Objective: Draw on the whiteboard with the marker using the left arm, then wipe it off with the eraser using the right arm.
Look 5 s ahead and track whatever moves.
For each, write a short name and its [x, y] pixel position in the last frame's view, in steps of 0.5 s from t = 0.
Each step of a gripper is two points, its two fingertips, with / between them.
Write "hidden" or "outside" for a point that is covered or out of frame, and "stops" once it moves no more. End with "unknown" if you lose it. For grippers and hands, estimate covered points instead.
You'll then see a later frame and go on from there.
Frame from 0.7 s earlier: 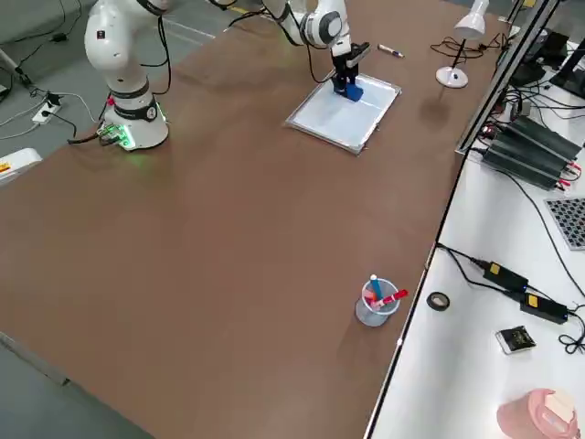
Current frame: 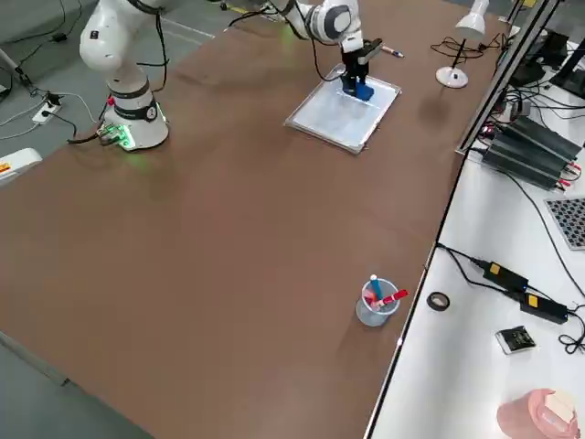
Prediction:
blue eraser: [358, 90] [341, 116] [323, 142] [310, 162] [298, 179] [289, 188] [286, 192] [284, 195] stops
robot's right gripper: [356, 95]/[363, 88] [351, 101]/[357, 94] [324, 145]/[328, 137] [309, 175]/[313, 167] [298, 188]/[303, 178] [289, 193]/[294, 183] [285, 199]/[291, 188] [284, 200]/[291, 185] [285, 199]/[294, 183] [300, 183]/[313, 167] [320, 160]/[333, 142]

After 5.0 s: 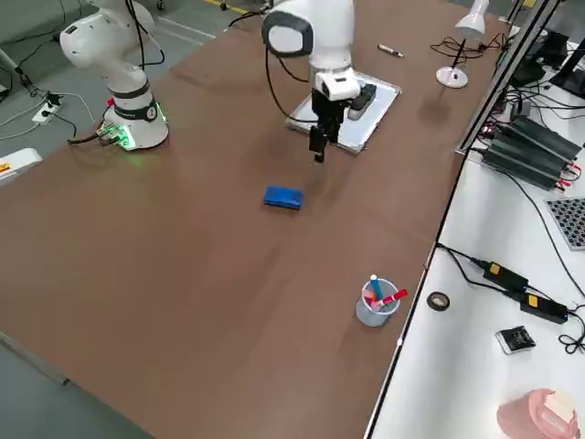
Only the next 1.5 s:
robot's right gripper: [320, 160]/[333, 142] [315, 138]/[334, 119] [297, 81]/[322, 61] [292, 48]/[320, 30]

